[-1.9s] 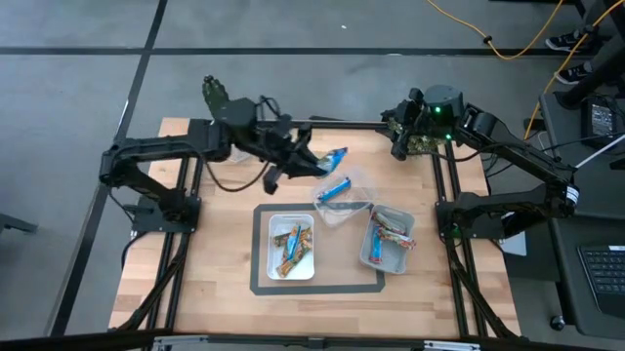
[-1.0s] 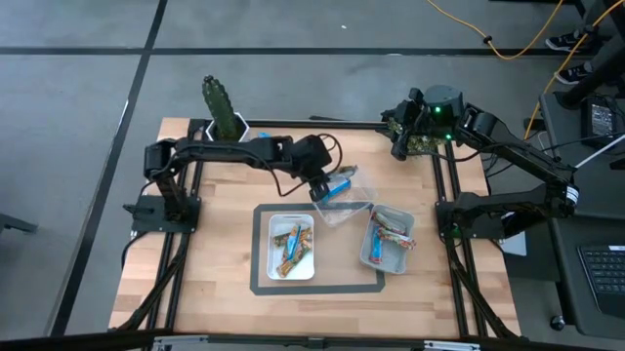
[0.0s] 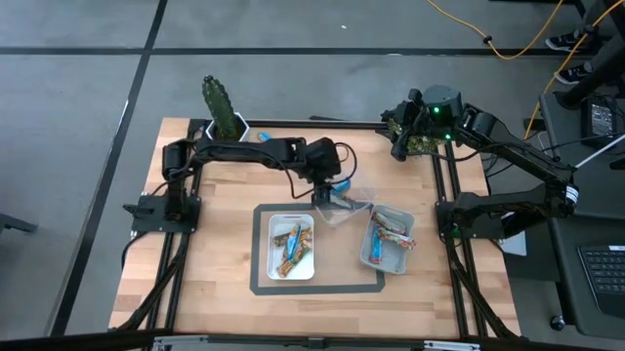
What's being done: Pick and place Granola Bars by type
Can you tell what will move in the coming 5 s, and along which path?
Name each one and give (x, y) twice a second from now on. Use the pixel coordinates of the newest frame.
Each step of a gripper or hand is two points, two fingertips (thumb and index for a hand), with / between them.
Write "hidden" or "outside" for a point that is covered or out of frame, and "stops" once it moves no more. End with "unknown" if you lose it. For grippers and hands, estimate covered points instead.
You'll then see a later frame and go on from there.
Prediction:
pink and blue granola bar: (270, 143) hidden hidden hidden hidden hidden hidden (322, 103) (339, 121) (348, 124) (356, 123)
human hand: outside outside outside outside (257, 336)/(253, 323) (262, 344)/(257, 334) (268, 349)/(263, 343) outside outside outside outside
robot's left gripper: (334, 180)/(335, 189) (308, 147)/(308, 161) (279, 142)/(276, 155) (278, 141)/(270, 155) (280, 144)/(272, 157) (278, 150)/(276, 155) (311, 130)/(311, 131) (317, 87)/(318, 88) (347, 119)/(347, 121) (355, 116)/(355, 118) (359, 114)/(359, 115)
robot's right gripper: (377, 131)/(382, 116) (377, 131)/(382, 116) (377, 131)/(382, 117) (377, 131)/(382, 117) (377, 131)/(382, 116) (377, 131)/(382, 116) (376, 133)/(381, 118) (378, 137)/(381, 123) (358, 134)/(358, 117) (349, 137)/(346, 118) (348, 139)/(345, 120)

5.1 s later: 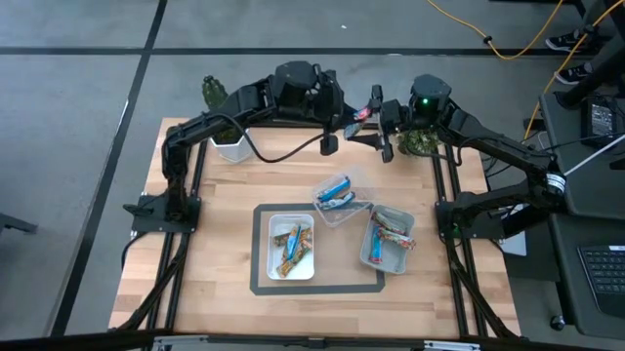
pink and blue granola bar: (357, 123) (357, 124) (370, 140) (388, 158) (405, 176) (395, 202) (386, 227) (380, 242) stops
robot's left gripper: (362, 116)/(362, 118) (361, 116)/(362, 119) (332, 97)/(334, 114) (279, 72)/(287, 93) (292, 96)/(295, 115) (290, 94)/(291, 110) (290, 96)/(291, 111) (289, 102)/(288, 116) (290, 105)/(290, 118) (293, 111)/(293, 124) (295, 110)/(294, 123)
robot's right gripper: (348, 138)/(345, 120) (347, 133)/(346, 127) (349, 132)/(349, 129) (406, 126)/(407, 123) (400, 186)/(402, 185) (389, 239)/(391, 238) (393, 242)/(396, 241) (390, 240)/(405, 239) (389, 241)/(405, 238) (382, 250)/(397, 247) (389, 248)/(404, 244)

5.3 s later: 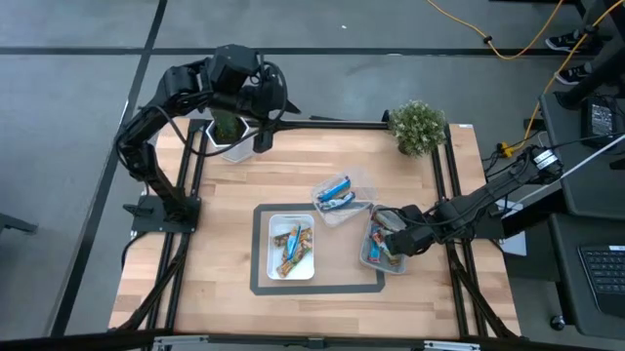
robot's left gripper: (300, 114)/(299, 126) (303, 117)/(302, 130) (303, 117)/(302, 130) (303, 117)/(302, 130) (302, 112)/(301, 124) (304, 113)/(303, 125) (304, 113)/(303, 126) (304, 113)/(303, 126) (304, 115)/(302, 127) (252, 116)/(250, 128) (246, 157)/(237, 164)
robot's right gripper: (394, 247)/(410, 243) (386, 254)/(400, 248) (392, 246)/(407, 239) (400, 256)/(416, 250) (391, 260)/(405, 253) (396, 246)/(412, 239) (397, 250)/(413, 244) (387, 259)/(401, 252) (375, 234)/(388, 225) (373, 191)/(381, 175) (379, 179)/(381, 161)

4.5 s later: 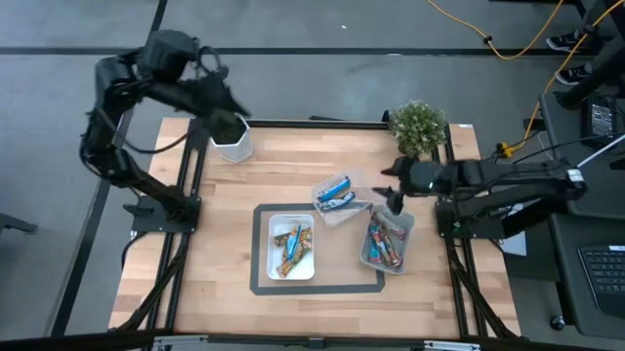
robot's left gripper: (252, 116)/(250, 128) (246, 157)/(237, 164) (293, 169)/(295, 173) (288, 184)/(290, 190) (268, 193)/(269, 199) (270, 215)/(269, 223) (265, 213)/(265, 220) (246, 179)/(245, 187) (232, 167)/(232, 175) (247, 180)/(249, 187) (237, 167)/(240, 175)
robot's right gripper: (373, 191)/(381, 175) (379, 179)/(381, 161) (381, 188)/(380, 169) (377, 184)/(376, 165) (373, 179)/(373, 160) (372, 175)/(373, 156) (370, 172)/(372, 153) (370, 170)/(373, 151) (370, 166)/(374, 149) (370, 169)/(374, 151) (370, 173)/(371, 154)

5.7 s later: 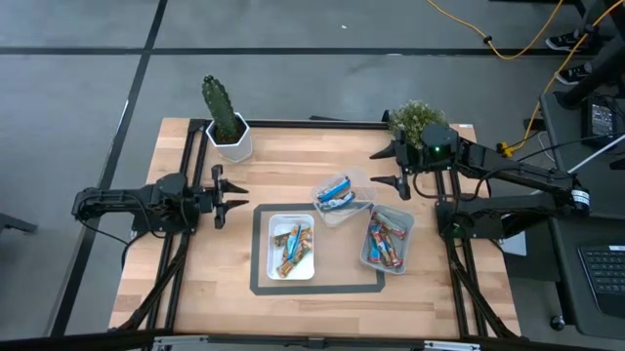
robot's right gripper: (371, 178)/(370, 158) (371, 178)/(370, 159) (371, 178)/(370, 159) (371, 178)/(370, 159) (371, 181)/(371, 161) (402, 211)/(398, 187) (415, 226)/(408, 204) (394, 211)/(392, 191) (395, 220)/(391, 200) stops

